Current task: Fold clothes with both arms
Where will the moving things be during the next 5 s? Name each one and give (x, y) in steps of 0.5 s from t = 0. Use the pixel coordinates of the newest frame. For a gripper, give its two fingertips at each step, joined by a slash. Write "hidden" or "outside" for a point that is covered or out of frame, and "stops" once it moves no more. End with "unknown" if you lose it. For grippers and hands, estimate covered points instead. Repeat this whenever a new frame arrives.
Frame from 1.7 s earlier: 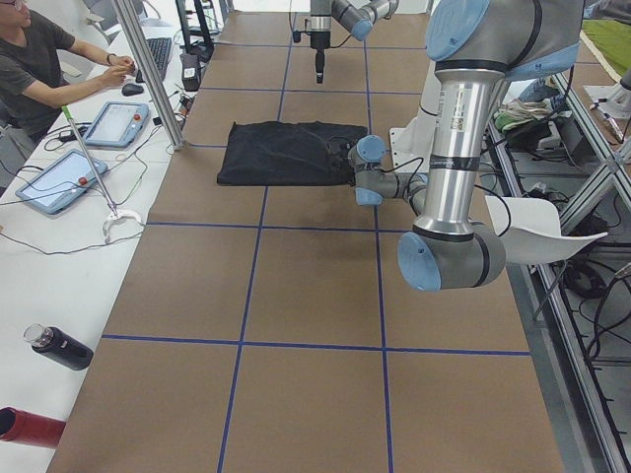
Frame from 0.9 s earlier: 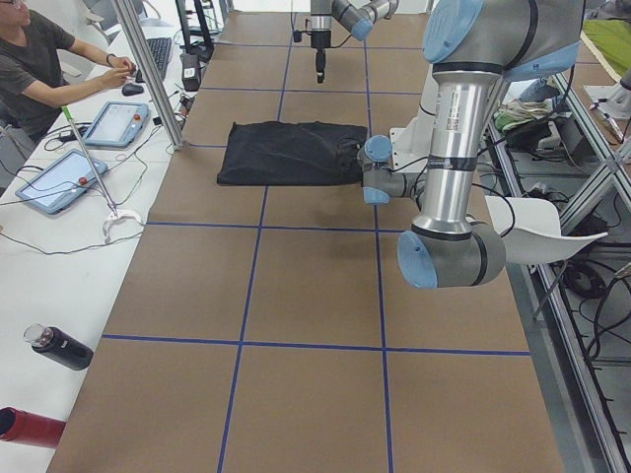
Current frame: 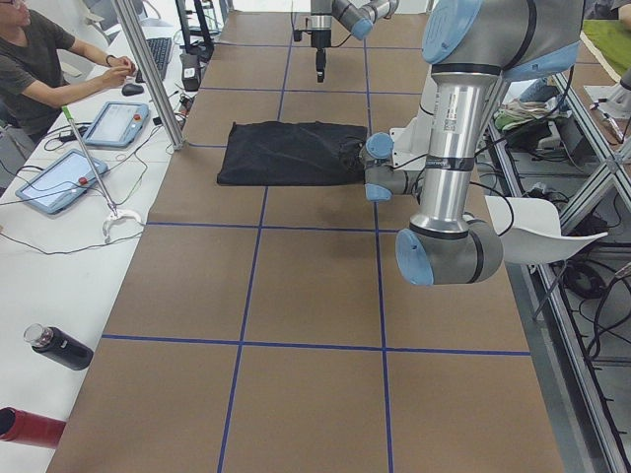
robot's left gripper: (363, 177)/(358, 156) (363, 177)/(358, 157) (361, 170)/(360, 164) (362, 159)/(362, 158) stops
robot's right gripper: (323, 82)/(324, 79) (323, 82)/(324, 79) (323, 82)/(324, 79) (323, 83)/(326, 80) (333, 96)/(337, 91) (350, 117)/(354, 110) (356, 129)/(360, 120) (355, 132)/(360, 122) stops

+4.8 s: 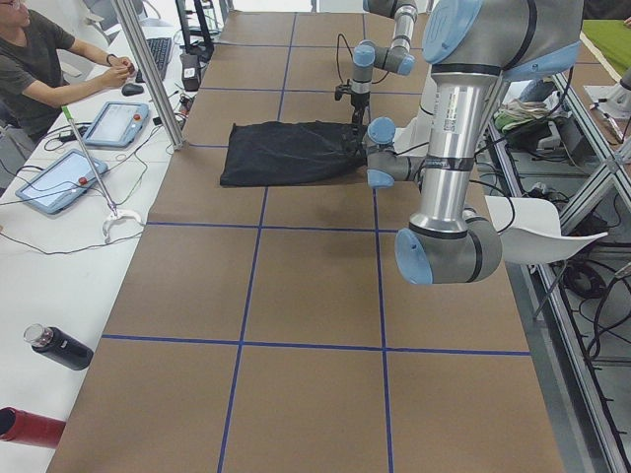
black garment: (293, 153) (293, 153) (293, 153) (293, 153) (293, 153) (293, 153) (293, 153) (297, 152) (302, 151) (307, 151) (312, 151)
robot's left gripper: (365, 156)/(365, 155) (365, 156)/(364, 155) (365, 155)/(364, 154) (365, 155)/(364, 154) (365, 155)/(364, 154) (364, 154)/(364, 154) (364, 154)/(364, 154) (365, 151)/(365, 151) (370, 149)/(370, 148) (384, 154)/(384, 153) (387, 146)/(386, 146)
robot's right gripper: (358, 134)/(362, 124) (358, 134)/(362, 125) (359, 134)/(363, 124) (359, 134)/(363, 124) (360, 134)/(362, 127) (360, 133)/(362, 129) (360, 131)/(360, 131) (362, 126)/(362, 126) (372, 116)/(372, 116) (387, 108)/(387, 107) (388, 106)/(388, 106)

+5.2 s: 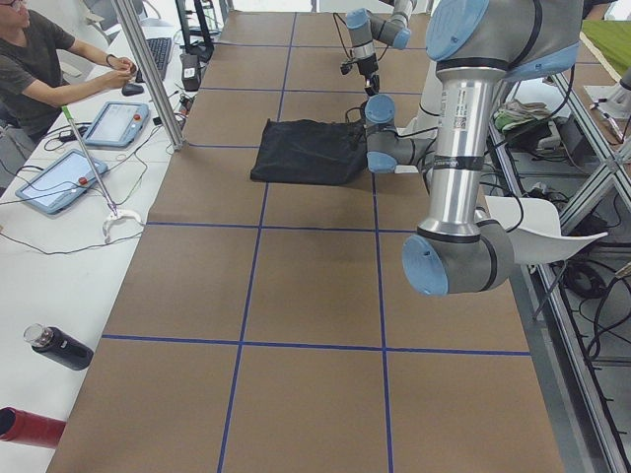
black garment: (314, 151) (305, 150) (295, 150) (291, 150) stops
robot's left gripper: (376, 142)/(375, 142) (331, 127)/(331, 127) (283, 139)/(282, 138) (264, 150)/(264, 149) (261, 158)/(258, 148) (259, 163)/(254, 141) (258, 164)/(253, 142) (262, 168)/(259, 145) stops
robot's right gripper: (378, 103)/(378, 103) (344, 94)/(344, 94) (308, 95)/(308, 95) (286, 109)/(286, 109) (278, 110)/(282, 109) (270, 107)/(281, 103) (278, 116)/(284, 110) (295, 131)/(295, 123) (302, 138)/(302, 131) (304, 136)/(304, 135) (299, 128)/(299, 128)

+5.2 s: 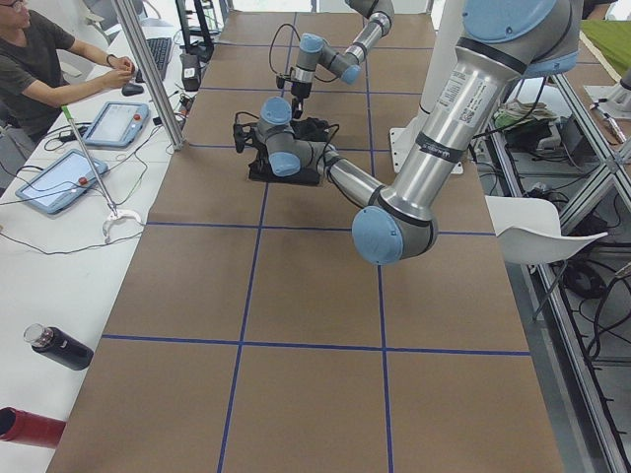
robot's left gripper: (262, 167)/(259, 144) (262, 167)/(259, 144) (262, 168)/(259, 145) (262, 168)/(259, 145) (262, 168)/(259, 145) (262, 169)/(259, 145) (262, 168)/(259, 144) (262, 166)/(259, 143) (262, 166)/(259, 143) (256, 167)/(254, 144) (240, 192)/(244, 167)
robot's right gripper: (295, 125)/(295, 125) (300, 131)/(300, 130) (307, 136)/(303, 130) (312, 140)/(308, 134) (313, 141)/(311, 137) (306, 135)/(306, 135) (292, 122)/(292, 121) (280, 116)/(280, 116) (277, 118)/(275, 111) (271, 101)/(270, 90) (271, 68)/(269, 57)

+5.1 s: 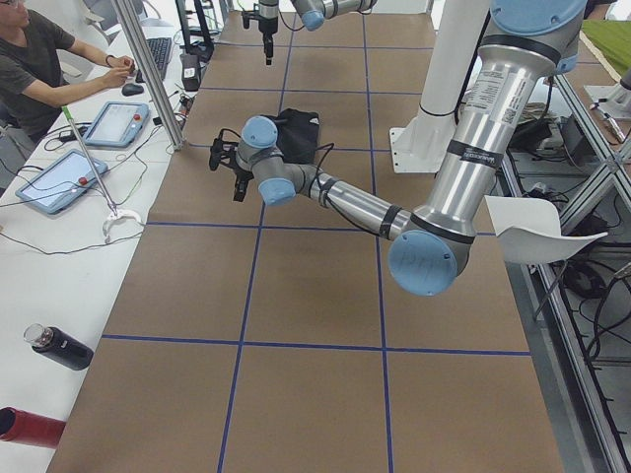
robot's left gripper: (238, 196)/(243, 171) (217, 245)/(231, 219) (210, 301)/(230, 275) (225, 339)/(243, 309) (245, 342)/(263, 313) (272, 331)/(284, 299) (279, 341)/(292, 307) (277, 350)/(290, 316) (274, 350)/(288, 316) stops
robot's right gripper: (272, 64)/(270, 54) (288, 38)/(286, 29) (302, 25)/(304, 15) (317, 15)/(318, 6) (323, 13)/(325, 5) (325, 11)/(327, 4) (325, 10)/(328, 3) (327, 7)/(329, 0) stops

